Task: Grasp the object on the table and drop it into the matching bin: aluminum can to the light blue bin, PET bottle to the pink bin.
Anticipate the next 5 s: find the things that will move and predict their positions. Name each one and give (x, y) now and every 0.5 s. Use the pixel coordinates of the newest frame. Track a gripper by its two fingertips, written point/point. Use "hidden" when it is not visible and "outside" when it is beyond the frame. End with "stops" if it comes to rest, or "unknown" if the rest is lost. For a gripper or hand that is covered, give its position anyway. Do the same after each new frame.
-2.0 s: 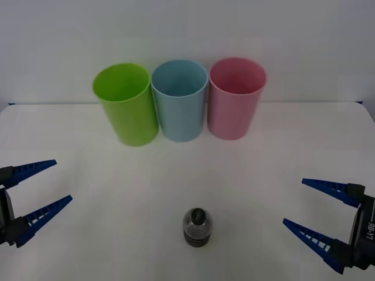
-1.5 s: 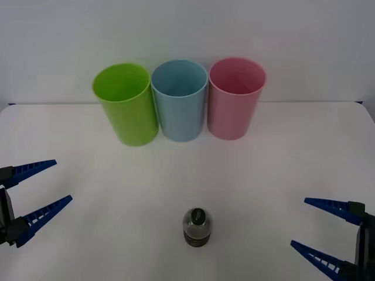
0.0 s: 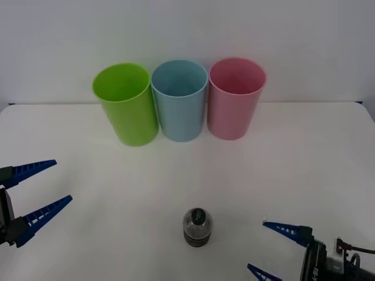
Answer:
PET bottle with black cap: (197, 228) (197, 228) (197, 228) (197, 228) (197, 228) (197, 228) (197, 228) (199, 228) (201, 223) (213, 193) (229, 146)
robot's right gripper: (251, 264)/(265, 225) (228, 261)/(245, 223) (212, 254)/(229, 218) (199, 254)/(217, 218) (186, 251)/(206, 216) (178, 245)/(199, 212) (177, 244)/(199, 210) (186, 229)/(194, 218) (185, 225)/(190, 217) (199, 191)/(205, 183) (214, 142)/(221, 135)

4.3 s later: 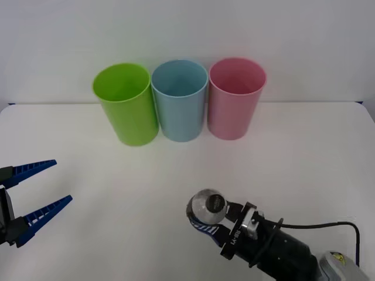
PET bottle with black cap: (206, 209) (227, 162) (231, 113) (234, 64) (244, 39) (246, 39) (246, 40) (246, 40) (238, 78) (235, 98) (235, 100)
robot's right gripper: (193, 205)/(198, 197) (212, 160)/(218, 152) (220, 108)/(228, 102) (219, 63)/(226, 59) (231, 38)/(238, 35) (235, 45)/(242, 43) (235, 44)/(242, 42) (235, 45)/(242, 43) (223, 48)/(253, 39) (221, 48)/(253, 38) (215, 41)/(247, 29)

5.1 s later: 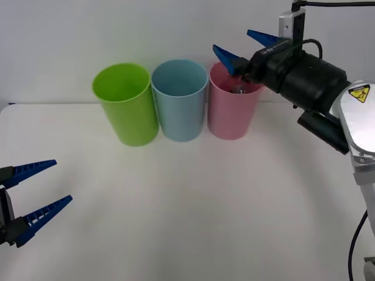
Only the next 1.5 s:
robot's right gripper: (215, 43)/(247, 30) (233, 92)/(262, 68) (255, 144)/(279, 113) (267, 182)/(285, 147)

